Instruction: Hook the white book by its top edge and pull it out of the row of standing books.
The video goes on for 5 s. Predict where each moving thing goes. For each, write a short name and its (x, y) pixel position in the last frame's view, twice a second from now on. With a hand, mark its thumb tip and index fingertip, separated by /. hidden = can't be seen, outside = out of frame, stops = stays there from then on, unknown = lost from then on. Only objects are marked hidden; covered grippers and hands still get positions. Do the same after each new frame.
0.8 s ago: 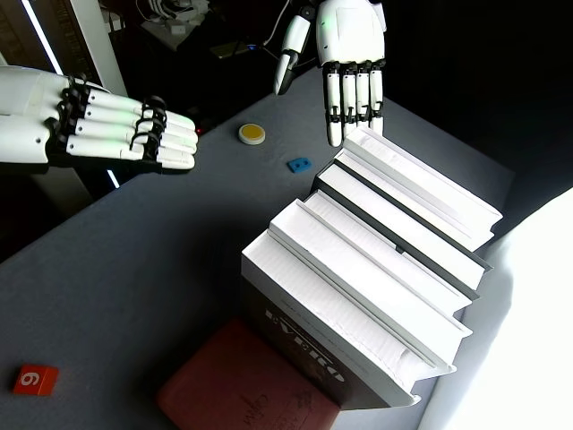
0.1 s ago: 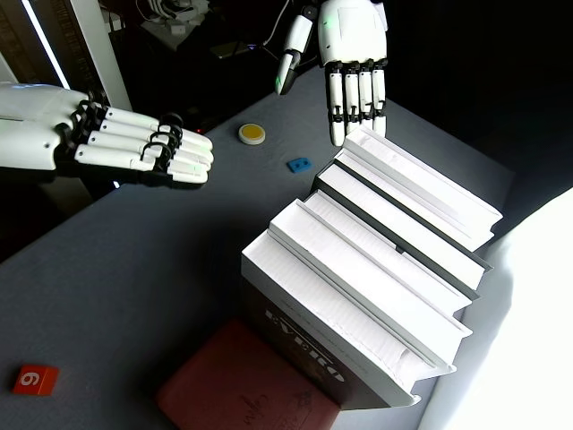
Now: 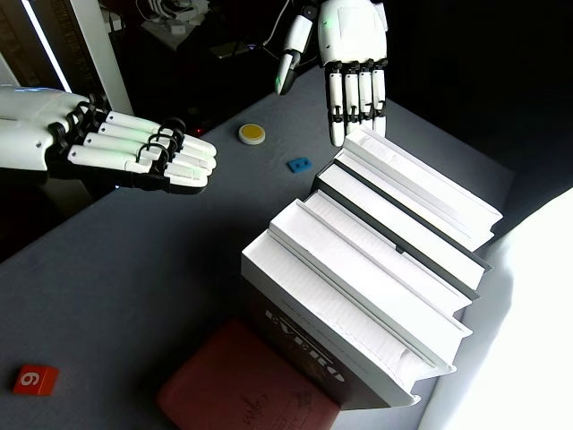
white hardcover book: (345, 302) (345, 302) (345, 302) (345, 302) (345, 302) (345, 302) (344, 302) (336, 293) (320, 277) (302, 261) (286, 248)
left robot hand: (139, 154)/(215, 150) (154, 161)/(239, 149) (174, 184)/(273, 176) (191, 205)/(301, 200) (195, 215)/(306, 212) (198, 219)/(309, 216) (199, 220)/(311, 216) (186, 204)/(294, 200) (165, 187)/(266, 182) (150, 173)/(240, 166) (140, 164)/(220, 156)

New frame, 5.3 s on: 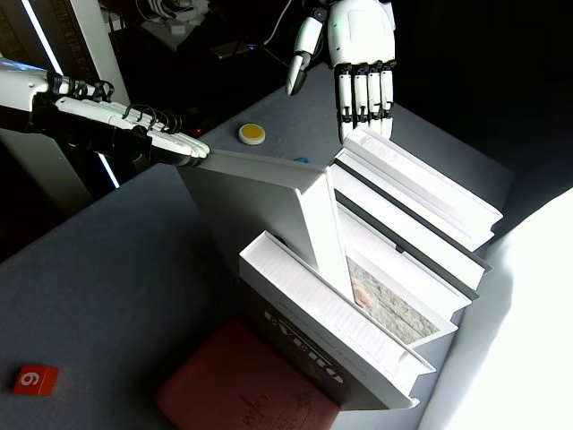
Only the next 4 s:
white hardcover book: (277, 241) (272, 237) (268, 233) (262, 235) (252, 257) stops
left robot hand: (134, 159)/(209, 150) (132, 158)/(204, 148) (130, 157)/(201, 147) (124, 165)/(195, 159) (110, 200)/(176, 211) (115, 197)/(181, 211) (119, 172)/(190, 178) (123, 148)/(199, 145) (125, 133)/(204, 125)

